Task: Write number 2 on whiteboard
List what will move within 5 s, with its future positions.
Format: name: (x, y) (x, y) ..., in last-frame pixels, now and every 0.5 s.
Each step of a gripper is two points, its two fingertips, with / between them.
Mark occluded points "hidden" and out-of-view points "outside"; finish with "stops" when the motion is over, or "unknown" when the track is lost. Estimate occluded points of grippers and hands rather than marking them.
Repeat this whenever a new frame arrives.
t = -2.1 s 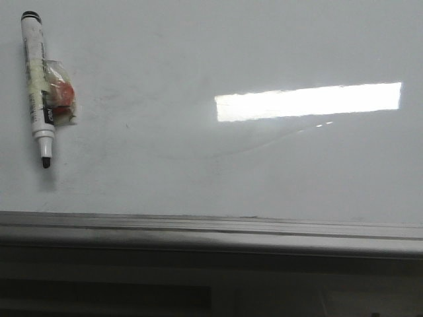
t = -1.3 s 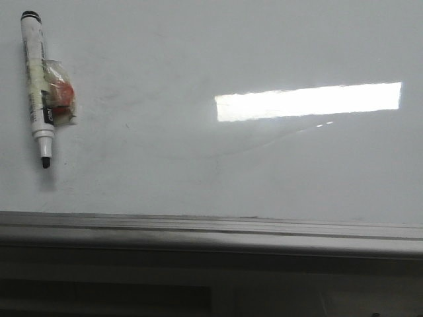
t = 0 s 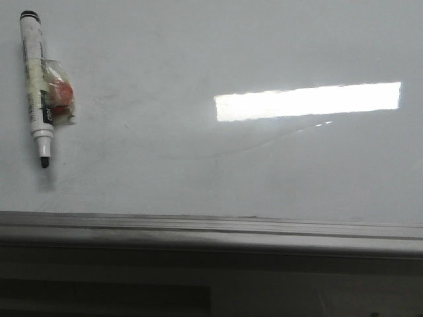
white marker with taped red magnet: (38, 89) (38, 89) (38, 89) (38, 89) (39, 66) (54, 50) (126, 77) (146, 92) (147, 97) (150, 84) (158, 60)
left gripper: outside outside outside (64, 106)/(13, 129) (56, 105)/(22, 117) (57, 110)/(39, 108) (110, 144)/(95, 118) (133, 153)/(117, 122) (134, 156)/(117, 116) (132, 147)/(108, 81) outside
right gripper: outside outside outside outside outside outside (283, 18)/(297, 13) (174, 40)/(190, 41) (158, 54)/(177, 56) (162, 44)/(181, 48) outside

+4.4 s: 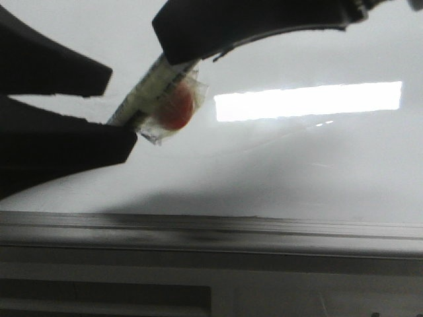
white marker with taped red magnet: (149, 89) (157, 65) (165, 41) (166, 7) (174, 0) (211, 1) (266, 0) (274, 34) (310, 71) (245, 47) (181, 24)
right gripper: (162, 44)/(181, 48) outside outside outside outside outside outside outside (321, 30)/(341, 34) outside outside

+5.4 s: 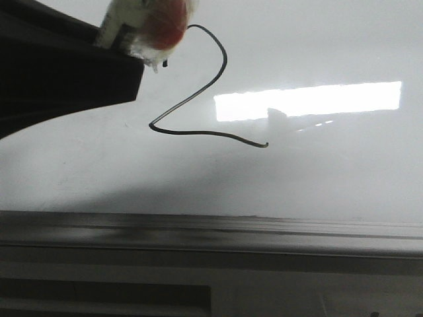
white marker with taped red magnet: (129, 5) (89, 29) (49, 53) (53, 72) (64, 87) stops
left gripper: (139, 81)/(111, 48) (106, 93)/(83, 82) (73, 106)/(54, 117) (79, 115)/(58, 131) (93, 113)/(63, 132) (94, 81)/(47, 112) outside outside outside outside outside

